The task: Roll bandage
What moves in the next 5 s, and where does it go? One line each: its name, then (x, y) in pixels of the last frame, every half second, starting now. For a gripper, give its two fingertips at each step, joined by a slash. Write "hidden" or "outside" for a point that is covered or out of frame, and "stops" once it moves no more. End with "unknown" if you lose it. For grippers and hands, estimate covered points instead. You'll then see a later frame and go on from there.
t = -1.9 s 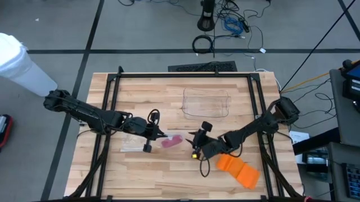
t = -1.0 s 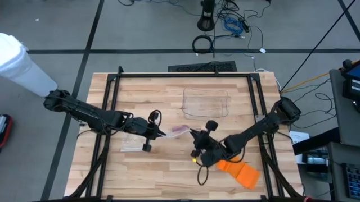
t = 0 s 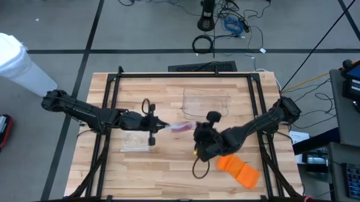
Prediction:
clear bag with pink bandage roll: (181, 127) (201, 112) (204, 99) (205, 99) (207, 98) (208, 97) (210, 96) stops
robot's left gripper: (170, 124)/(170, 125) (182, 114)/(182, 114) (182, 118)/(182, 119) (175, 118)/(175, 119) (175, 117)/(175, 117) (174, 107)/(174, 108) (171, 107)/(171, 108) (168, 115)/(168, 115) (148, 123)/(149, 123) (138, 127)/(138, 128) (139, 126)/(139, 127)
robot's right gripper: (197, 122)/(197, 122) (218, 104)/(218, 104) (220, 94)/(220, 94) (217, 93)/(217, 93) (219, 91)/(219, 91) (221, 86)/(226, 83) (210, 99)/(214, 95) (194, 127)/(196, 122) (188, 141)/(189, 135) (182, 145)/(182, 139) (183, 144)/(183, 139)

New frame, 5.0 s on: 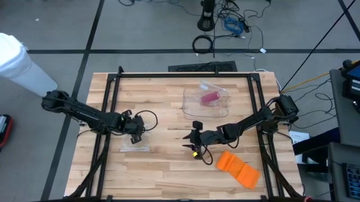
orange bandage: (238, 169) (238, 169) (238, 169) (238, 169) (238, 169) (238, 169) (238, 169) (237, 170) (231, 172) stops
robot's left gripper: (139, 126)/(139, 127) (159, 127)/(159, 128) (172, 131)/(172, 132) (181, 142)/(181, 143) (185, 146)/(185, 146) (190, 154)/(190, 155) (190, 156)/(190, 157) (189, 155)/(189, 156) (189, 165)/(188, 165) stops
robot's right gripper: (183, 144)/(183, 139) (205, 144)/(206, 139) (216, 134)/(219, 129) (220, 139)/(222, 134) (229, 145)/(231, 140) (233, 155)/(234, 149) (232, 154)/(233, 148) (228, 161)/(228, 155) (213, 159)/(214, 154) (213, 162)/(213, 156) (221, 179)/(220, 174)

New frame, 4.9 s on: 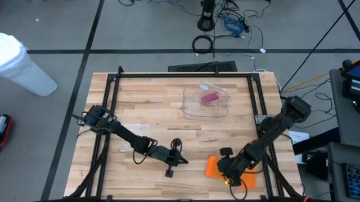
orange bandage: (231, 172) (226, 173) (222, 173) stops
robot's left gripper: (188, 163)/(188, 164) (188, 163)/(188, 164) (190, 162)/(190, 162) (197, 161)/(196, 165) (198, 157)/(197, 165) (199, 159)/(199, 167) (200, 161)/(200, 168) (200, 159)/(200, 167) (199, 157)/(198, 164) (201, 157)/(200, 165) (203, 161)/(203, 163)
robot's right gripper: (222, 175)/(221, 169) (211, 178)/(211, 176) (203, 171)/(203, 170) stops

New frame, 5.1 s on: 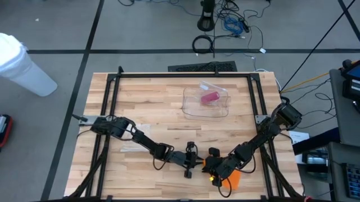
robot's right gripper: (202, 171)/(202, 170) (202, 178)/(202, 177) (221, 161)/(221, 160) (227, 160)/(227, 159) (225, 163)/(225, 163) (223, 162)/(224, 162) (223, 163)/(223, 162) (223, 163)/(223, 162) (222, 163)/(222, 162) (221, 162)/(221, 162) (218, 160)/(218, 159)

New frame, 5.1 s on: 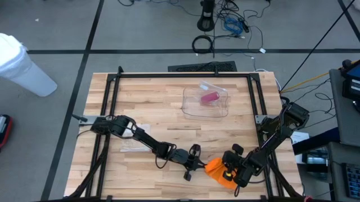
orange bandage: (223, 172) (224, 172) (222, 171) (215, 165) (208, 165) (202, 166) (195, 166) (191, 170) stops
robot's left gripper: (208, 162)/(208, 163) (210, 163)/(210, 163) (207, 157)/(207, 158) (200, 151)/(200, 151) (189, 146)/(189, 146) (186, 150)/(186, 150) (184, 153)/(184, 153) (178, 160)/(178, 160) (181, 159)/(181, 159) (183, 156)/(183, 156) (184, 155)/(184, 155)
robot's right gripper: (218, 160)/(218, 159) (218, 159)/(218, 159) (219, 159)/(220, 159) (220, 155)/(220, 154) (217, 154)/(217, 153) (211, 156)/(212, 153) (204, 163)/(205, 159) (217, 163)/(219, 159) (209, 160)/(211, 156) (204, 158)/(206, 154) (196, 155)/(197, 151)

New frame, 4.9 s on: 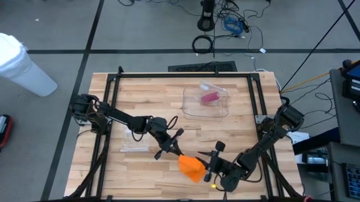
robot's left gripper: (183, 155)/(183, 155) (184, 154)/(184, 154) (183, 155)/(183, 155) (184, 154)/(184, 154) (184, 153)/(184, 153) (183, 154)/(183, 154) (181, 163)/(181, 163) (183, 159)/(183, 159) stops
robot's right gripper: (196, 156)/(198, 152) (194, 155)/(196, 151) (190, 165)/(190, 160) (198, 155)/(199, 151) (211, 142)/(213, 138) (204, 149)/(205, 144) (203, 161)/(203, 156) (202, 162)/(203, 158) (206, 165)/(206, 161) (203, 165)/(203, 161) (201, 161)/(201, 156)

